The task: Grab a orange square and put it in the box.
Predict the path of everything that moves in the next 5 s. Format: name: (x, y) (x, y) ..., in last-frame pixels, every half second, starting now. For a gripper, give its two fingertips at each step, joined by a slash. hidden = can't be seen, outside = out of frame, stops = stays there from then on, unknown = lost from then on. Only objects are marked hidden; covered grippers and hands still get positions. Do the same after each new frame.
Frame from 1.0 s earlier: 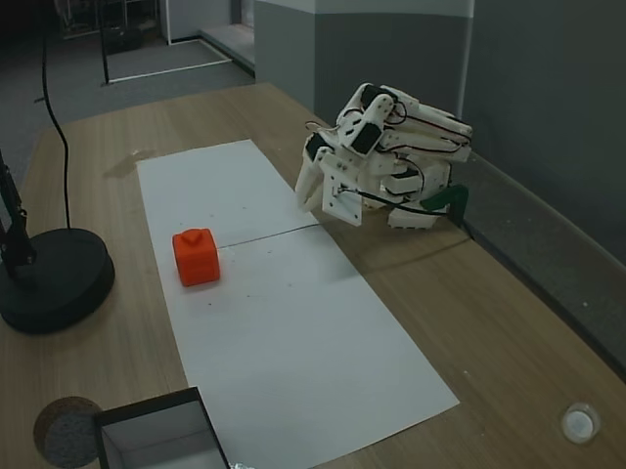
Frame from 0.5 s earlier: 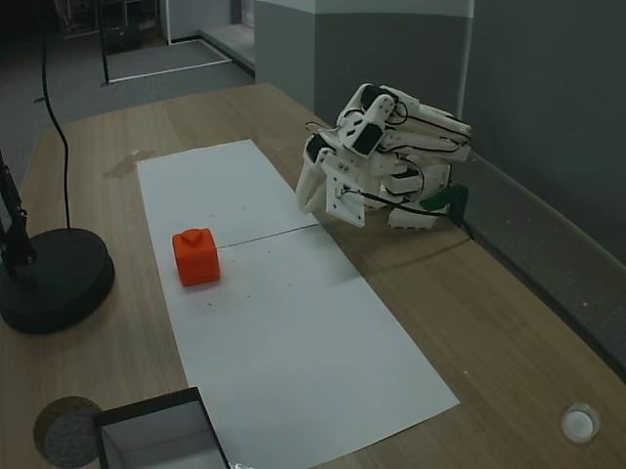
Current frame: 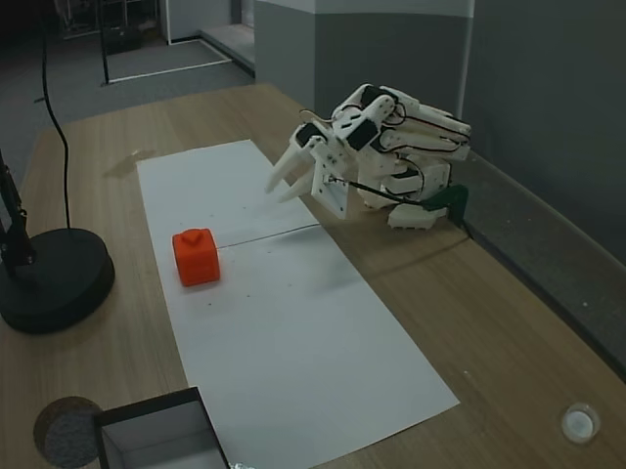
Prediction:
orange cube: (196, 257) (196, 257) (196, 257) (196, 257) (196, 257) (197, 253) (195, 258) (189, 292) (183, 325) (181, 360) (179, 395)
white robot gripper: (267, 191)/(279, 201) (256, 161)/(287, 205) (220, 187)/(279, 221) (169, 226)/(233, 240) (168, 245)/(221, 248) (179, 251)/(215, 244) (180, 252)/(216, 247) (178, 280)/(213, 278) (176, 308)/(210, 309) (177, 343)/(211, 344) (177, 382)/(208, 380)

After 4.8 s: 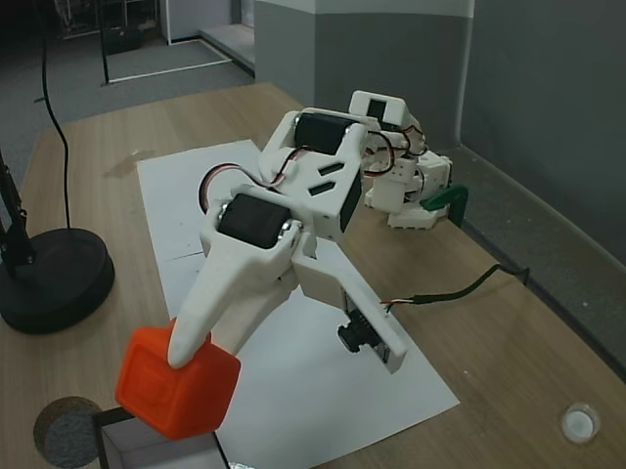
orange cube: (177, 379) (181, 418) hidden hidden hidden hidden hidden hidden hidden hidden hidden
white robot gripper: (176, 364)/(208, 364) (179, 409)/(206, 405) (167, 403)/(202, 409) (168, 342)/(194, 352) (179, 256)/(187, 263) outside outside outside (382, 13)/(381, 20) (307, 65)/(306, 72) (260, 131)/(261, 137)

